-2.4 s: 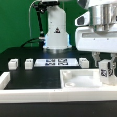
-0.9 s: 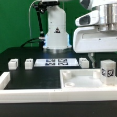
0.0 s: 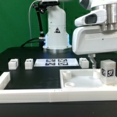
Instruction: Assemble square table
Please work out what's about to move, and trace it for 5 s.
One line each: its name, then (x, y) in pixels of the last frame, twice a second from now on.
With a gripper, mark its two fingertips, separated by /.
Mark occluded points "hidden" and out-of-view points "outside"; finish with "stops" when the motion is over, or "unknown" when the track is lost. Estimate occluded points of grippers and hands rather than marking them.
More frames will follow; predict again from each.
gripper: (98, 68)/outside (104, 68)/(114, 66) (104, 67)/(114, 67) (102, 67)/(112, 67) (103, 66)/(111, 68) (100, 66)/(116, 69) (96, 67)/outside (97, 68)/outside (99, 68)/outside (102, 68)/(114, 67) (104, 68)/(113, 67)

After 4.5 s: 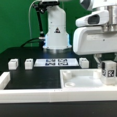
gripper: (102, 68)/(114, 67) (104, 68)/(113, 67) (103, 67)/(114, 68) (104, 67)/(113, 68) (105, 67)/(112, 69) (100, 67)/outside (96, 69)/outside (97, 69)/outside (98, 69)/outside (103, 69)/(113, 68) (103, 68)/(113, 68)

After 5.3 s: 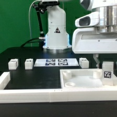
gripper: (103, 68)/(113, 69) (103, 68)/(112, 69) (103, 67)/(110, 69) (102, 67)/(113, 70) (100, 67)/outside (98, 68)/outside (98, 69)/outside (97, 70)/outside (102, 70)/(112, 69) (102, 70)/(112, 69) (104, 69)/(113, 70)

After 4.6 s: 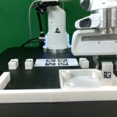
gripper: (102, 70)/(112, 70) (104, 69)/(113, 70) (104, 69)/(112, 70) (107, 68)/(111, 70) (109, 68)/(110, 71) (108, 67)/(114, 72) (107, 67)/outside (111, 63)/outside (109, 64)/outside (102, 62)/outside (95, 63)/(116, 62)

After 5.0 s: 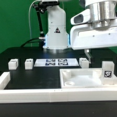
white table leg: (108, 73) (105, 73) stops
gripper: (95, 63)/(116, 62) (89, 64)/(111, 62) (88, 64)/(109, 61) (86, 63)/(106, 60) (85, 59)/(103, 57) (82, 58)/(98, 56) (79, 59)/(94, 57) (78, 59)/(92, 58) (78, 59)/(92, 58) (78, 59)/(92, 57) (77, 58)/(91, 57)

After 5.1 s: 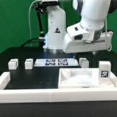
white table leg: (84, 63) (84, 63) (84, 63) (84, 63) (84, 63) (84, 63) (84, 63) (84, 63) (84, 63) (83, 59) (82, 55)
gripper: (77, 58)/(91, 57) (77, 58)/(91, 58) (76, 58)/(90, 58) (76, 59)/(90, 59) (77, 60)/(91, 60) (77, 61)/(91, 60) (77, 61)/(91, 61) (77, 62)/(89, 62) (80, 62)/(86, 62) (79, 61)/(85, 61) (79, 48)/(86, 48)

